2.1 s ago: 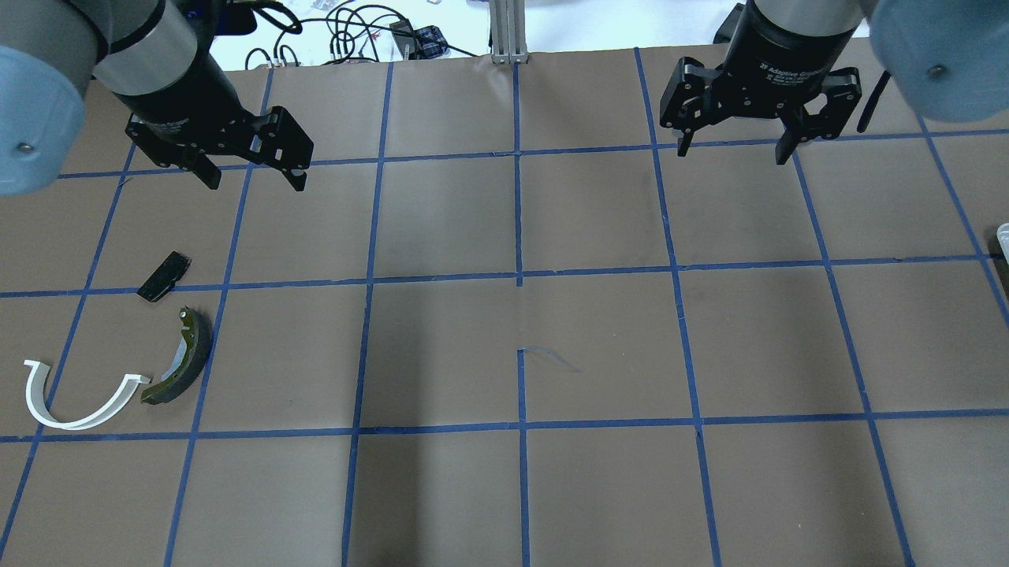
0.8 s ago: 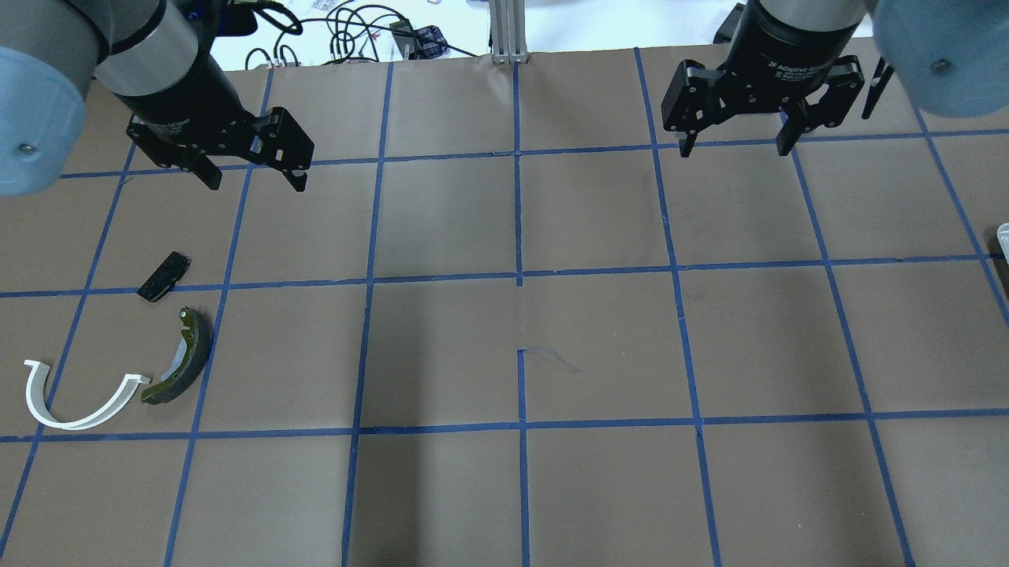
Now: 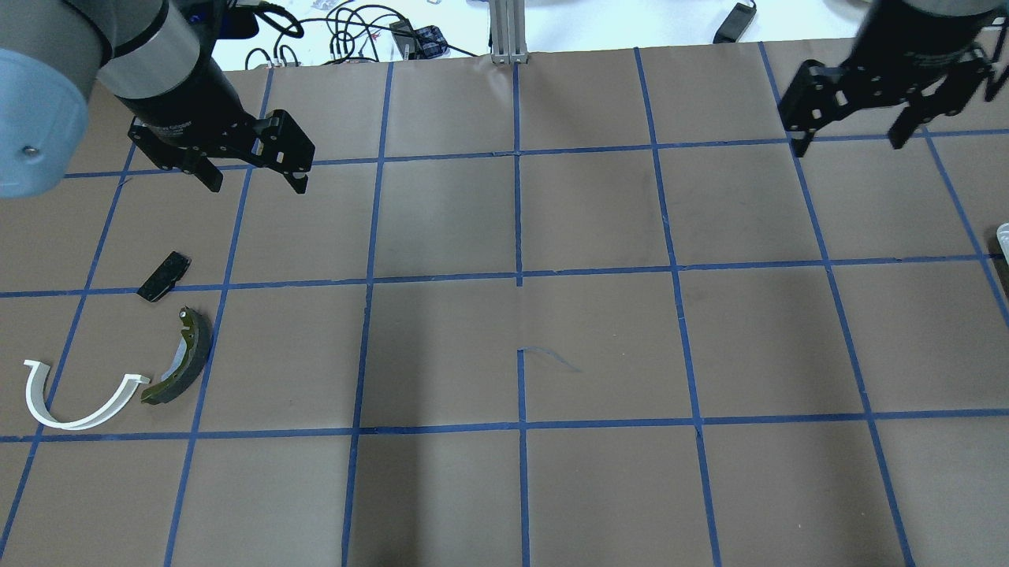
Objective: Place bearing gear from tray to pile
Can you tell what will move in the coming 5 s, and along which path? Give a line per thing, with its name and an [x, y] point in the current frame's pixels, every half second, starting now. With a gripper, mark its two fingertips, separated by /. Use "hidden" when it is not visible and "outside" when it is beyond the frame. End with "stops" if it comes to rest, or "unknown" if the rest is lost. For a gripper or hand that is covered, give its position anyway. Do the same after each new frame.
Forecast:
robot's right gripper: [808, 148]/[901, 138] outside outside outside outside outside outside outside outside outside [831, 203]/[850, 203]

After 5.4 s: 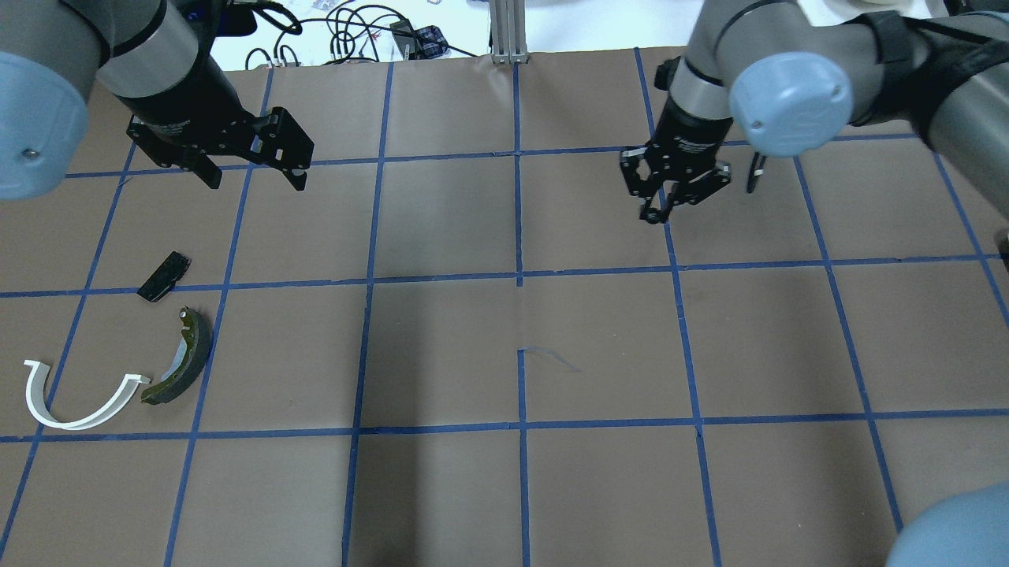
small black bearing gear: [653, 216] [558, 230] [503, 269] [494, 277] [494, 277] [494, 277] [494, 277] [494, 277] [494, 277] [494, 277] [484, 266]
robot's left gripper: [235, 185]/[310, 186] [236, 185]/[310, 186] [236, 185]/[310, 186] [242, 188]/[316, 188] [332, 195]/[402, 196] [440, 226]/[502, 226] [462, 252]/[518, 251] [468, 262]/[521, 260] [472, 270]/[518, 269] [476, 272]/[515, 271] [486, 267]/[499, 266]
robot's right gripper: [657, 216]/[674, 218] [527, 244]/[542, 247] [528, 241]/[565, 248] [694, 196]/[760, 196] [941, 202]/outside outside outside outside outside outside outside

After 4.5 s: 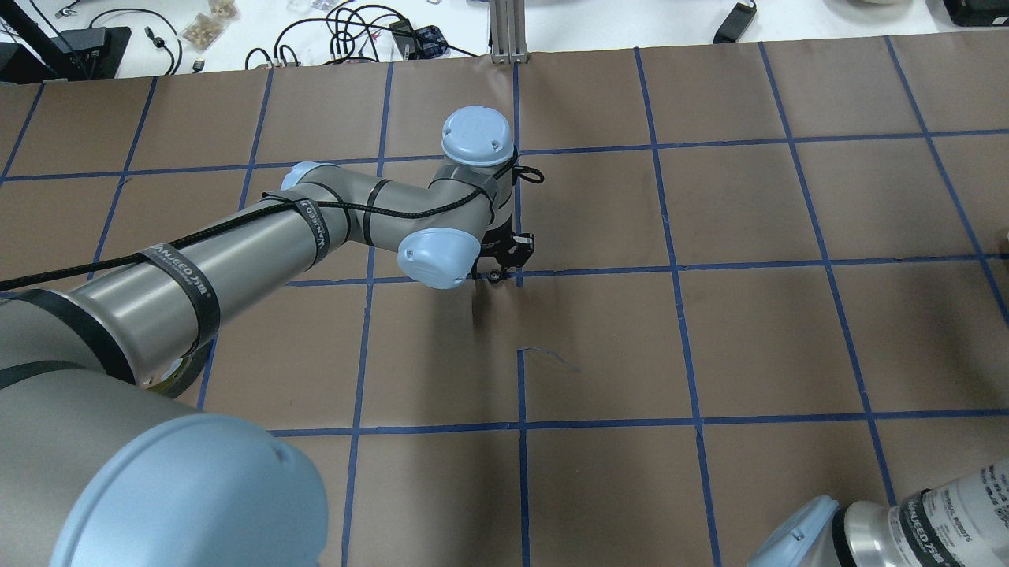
small black bearing gear: [494, 277] [483, 266] [371, 242] [255, 262] [189, 275] [189, 280] [189, 283] [189, 283] [189, 283] hidden hidden
small black bearing gear: hidden hidden hidden hidden [783, 232] [629, 259] [510, 279] [508, 272] stops
robot's left gripper: [477, 272]/[514, 272] [485, 266]/[499, 265] [378, 241]/[392, 241] [240, 256]/[253, 258] [194, 276]/[206, 278] [187, 269]/[215, 274] [189, 235]/[238, 246] [232, 226]/[285, 234] [365, 227]/[422, 227] [454, 257]/[509, 251] [484, 268]/[533, 261]
robot's right gripper: outside outside outside outside [750, 224]/[768, 223] [559, 248]/[575, 250] [513, 270]/[533, 273] [553, 210]/[611, 219] [647, 168]/[725, 170] [675, 145]/[766, 145] [674, 143]/[764, 145]

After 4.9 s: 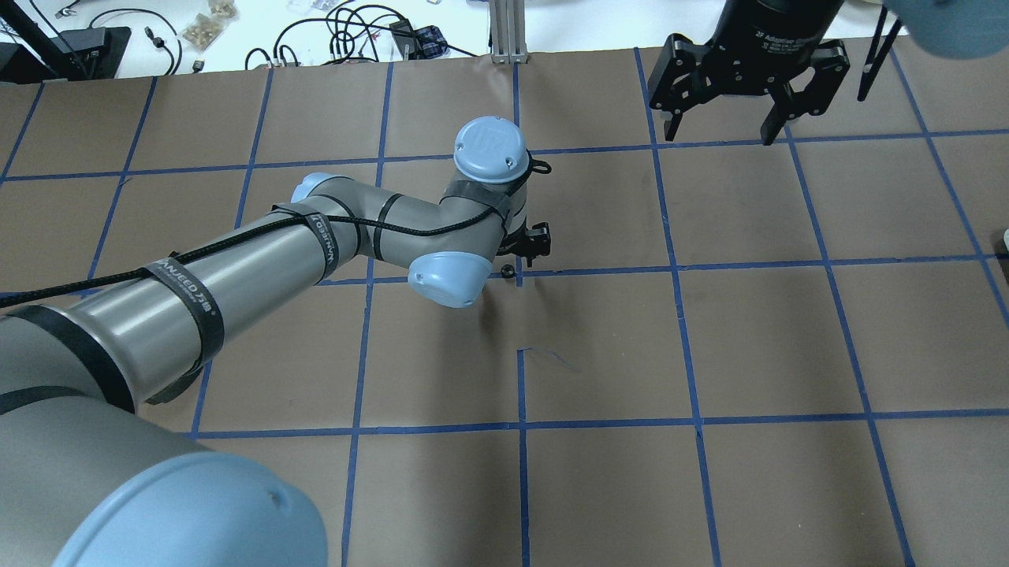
small black bearing gear: [508, 271] [508, 271] [491, 260] [422, 239] [264, 249] [129, 291] [100, 312] [114, 321] stops
robot's left gripper: [483, 267]/[533, 260] [496, 271]/[525, 268] [502, 262]/[516, 261] [395, 229]/[409, 229] [245, 247]/[259, 249] [124, 292]/[137, 295] [112, 314]/[124, 316] [114, 294]/[147, 300] [135, 246]/[193, 256] [196, 196]/[270, 197] [196, 188]/[276, 184]
robot's right gripper: [672, 138]/[762, 139] [678, 161]/[765, 160] stops

